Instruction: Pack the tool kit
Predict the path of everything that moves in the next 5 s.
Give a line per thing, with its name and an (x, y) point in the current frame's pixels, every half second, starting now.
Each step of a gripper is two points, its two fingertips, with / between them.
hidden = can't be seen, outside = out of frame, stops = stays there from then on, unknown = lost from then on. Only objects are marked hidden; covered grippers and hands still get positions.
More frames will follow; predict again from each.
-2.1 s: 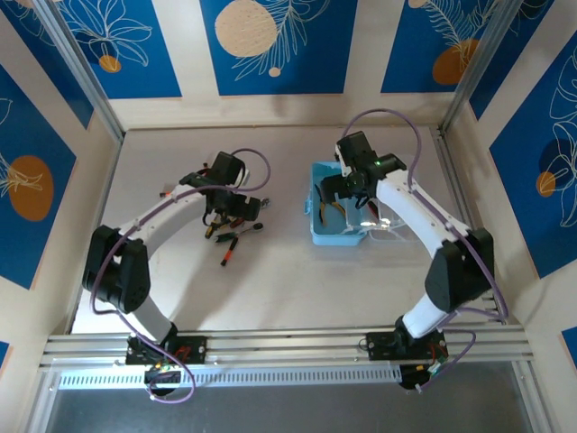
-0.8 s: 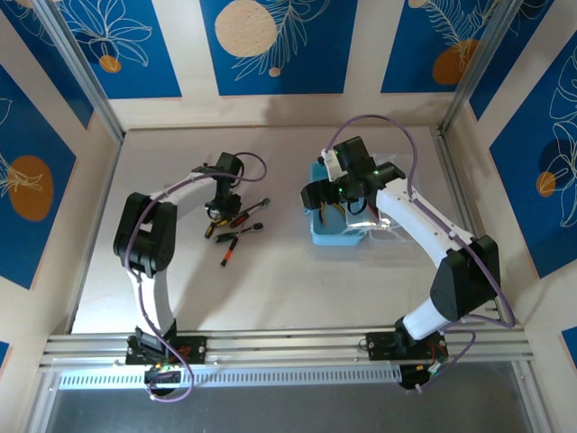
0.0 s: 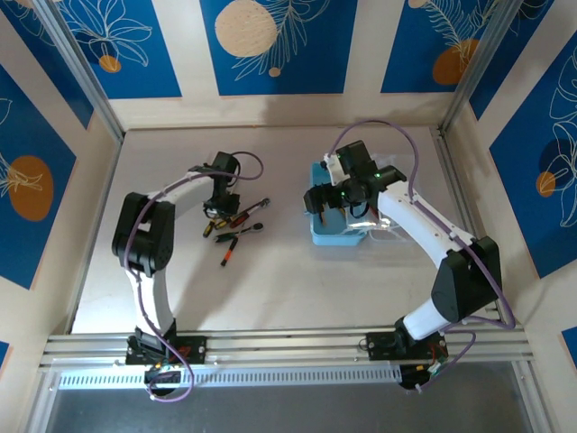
file with black and yellow handle: hidden hidden (314, 164) (327, 171) (345, 168) (383, 182) (394, 187) (385, 188) stops
robot's left gripper: (224, 212)/(227, 212) (248, 185)/(250, 186) (303, 184)/(304, 185) (317, 193)/(318, 193) (297, 185)/(317, 193) (206, 179)/(237, 186) (175, 181)/(206, 188) (166, 184)/(197, 190) (161, 190)/(188, 198) (173, 184)/(192, 196) (185, 192)/(191, 196)
robot's right gripper: (312, 203)/(341, 195) (319, 192)/(346, 189) (325, 169)/(344, 173) (321, 164)/(329, 167) (341, 163)/(341, 163) (388, 178)/(388, 178) (396, 183)/(398, 183) (387, 185)/(401, 185) (367, 177)/(400, 177) stops

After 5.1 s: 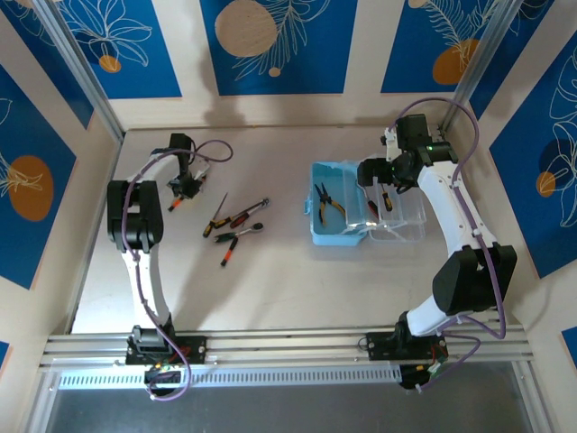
red and black screwdriver: (184, 195) (182, 204) (215, 182) (290, 166) (306, 161) (323, 161) (403, 169) (415, 183) (413, 194) stops
robot's left gripper: (187, 193)/(190, 195) (184, 202)/(185, 203) (213, 174)/(213, 174) (291, 157)/(292, 157) (303, 153)/(303, 153) (284, 159)/(298, 158) (214, 177)/(244, 185) (213, 186)/(242, 194) (212, 189)/(241, 198) (209, 197)/(238, 206) (243, 211)/(259, 218)
robot's right gripper: (366, 179)/(399, 179) (366, 179)/(399, 178) (339, 182)/(369, 179) (296, 179)/(315, 173) (294, 177)/(303, 176) (313, 175)/(314, 175) (402, 183)/(405, 184) (415, 194)/(417, 195) (410, 200)/(421, 201) (387, 191)/(422, 192) (371, 190)/(406, 188)

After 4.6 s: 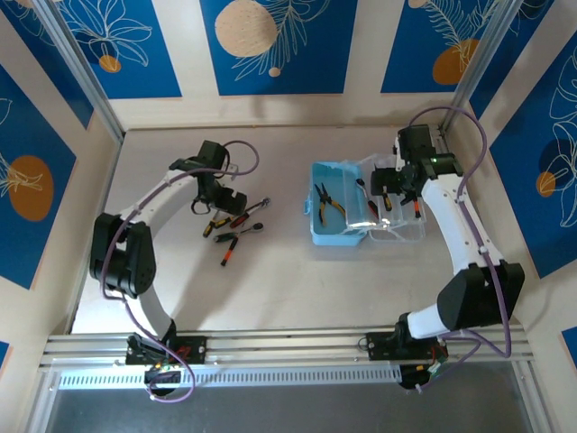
ratchet wrench with black and red handle: (250, 213) (250, 213) (250, 213) (250, 212) (249, 210) (248, 207) (247, 207) (249, 210) (258, 193) (283, 174) (302, 155)
robot's left gripper: (210, 199)/(238, 209) (248, 211)/(262, 217) (255, 212)/(268, 218) (253, 206)/(266, 211) (253, 205)/(265, 210) (250, 202)/(263, 207) (252, 205)/(260, 208) (254, 206)/(254, 206) (259, 189)/(259, 189) (286, 169)/(287, 169) (309, 147)/(309, 147)
robot's right gripper: (382, 188)/(418, 187) (370, 190)/(405, 188) (370, 190)/(404, 188) (369, 190)/(403, 188) (368, 193)/(402, 191) (368, 194)/(402, 192) (368, 196)/(402, 194) (367, 196)/(401, 194) (361, 195)/(394, 194) (325, 186)/(352, 184) (293, 184)/(311, 182)

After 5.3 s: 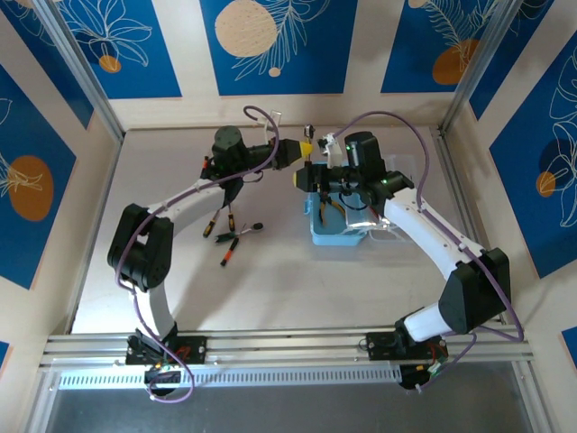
ratchet wrench with black and red handle: (308, 157) (316, 165) (344, 167) (359, 180) (363, 189) (359, 194) (358, 195) (357, 196) stops
robot's left gripper: (312, 150)/(312, 150) (312, 163)/(317, 162) (253, 156)/(278, 161) (228, 182)/(256, 187) (225, 184)/(254, 189) (225, 185)/(253, 190) (225, 185)/(254, 190) (225, 185)/(254, 190) (225, 185)/(253, 191) (218, 188)/(247, 195) (201, 205)/(227, 210)
robot's right gripper: (295, 178)/(306, 177) (307, 184)/(310, 183) (344, 183)/(349, 182) (360, 200)/(364, 200) (360, 205)/(365, 205) (355, 213)/(360, 212) (354, 213)/(358, 213) (354, 213)/(358, 213) (352, 210)/(363, 209) (337, 197)/(369, 193) (327, 197)/(358, 191)

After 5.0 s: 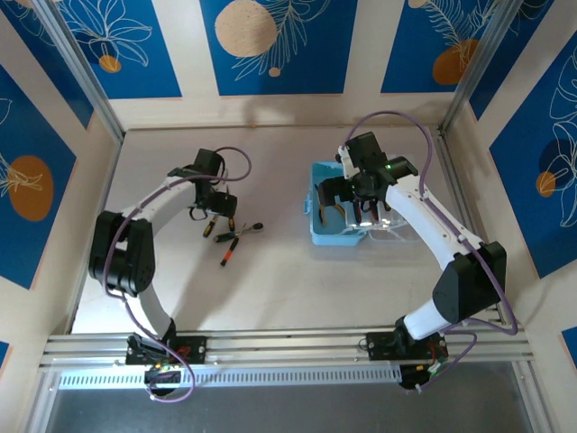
file with black and yellow handle: (215, 216) (215, 215) (215, 213) (215, 212) (264, 186) (304, 170) (333, 168) (365, 169) (398, 182) (395, 186) (393, 187)
robot's left gripper: (201, 204)/(227, 210) (201, 218)/(215, 220) (211, 223)/(213, 224) (212, 219)/(214, 219) (253, 184)/(254, 184) (302, 183)/(302, 183) (308, 183)/(310, 182) (240, 172)/(266, 174) (195, 179)/(226, 184) (194, 183)/(225, 187) (192, 184)/(222, 188)
robot's right gripper: (327, 197)/(358, 190) (326, 197)/(358, 191) (326, 197)/(357, 191) (328, 195)/(359, 190) (318, 181)/(345, 182) (307, 164)/(322, 167) (304, 166)/(304, 166) (367, 163)/(367, 163) (398, 171)/(398, 171) (392, 180)/(392, 180) (390, 181)/(395, 180)

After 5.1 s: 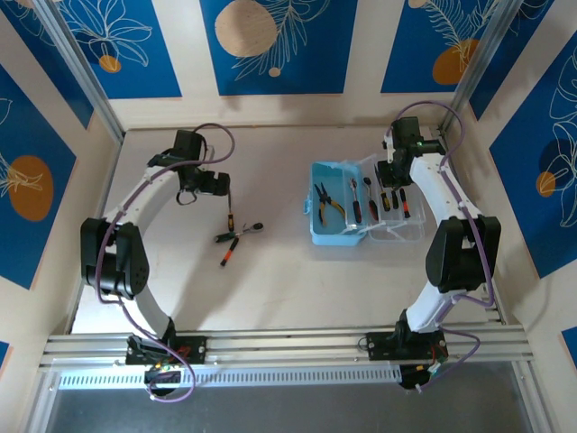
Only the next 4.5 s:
red and black screwdriver: hidden (203, 173) (203, 173) (204, 175) (227, 182) (274, 197) (288, 220) (288, 222) (290, 220) (298, 213)
robot's left gripper: (191, 184)/(221, 187) (191, 185)/(214, 187) (195, 171)/(208, 172) (203, 179)/(203, 179) (219, 175)/(220, 175) (267, 199)/(267, 199) (284, 220)/(283, 220) (283, 221)/(283, 221) (284, 220)/(283, 221) (272, 171)/(281, 204)
robot's right gripper: (389, 181)/(395, 180) (351, 174)/(383, 169) (345, 180)/(377, 175) (345, 181)/(378, 176) (339, 177)/(368, 173) (324, 179)/(347, 175) (307, 200)/(323, 195) (300, 224)/(308, 221) (299, 230)/(300, 230) (320, 212)/(321, 212)

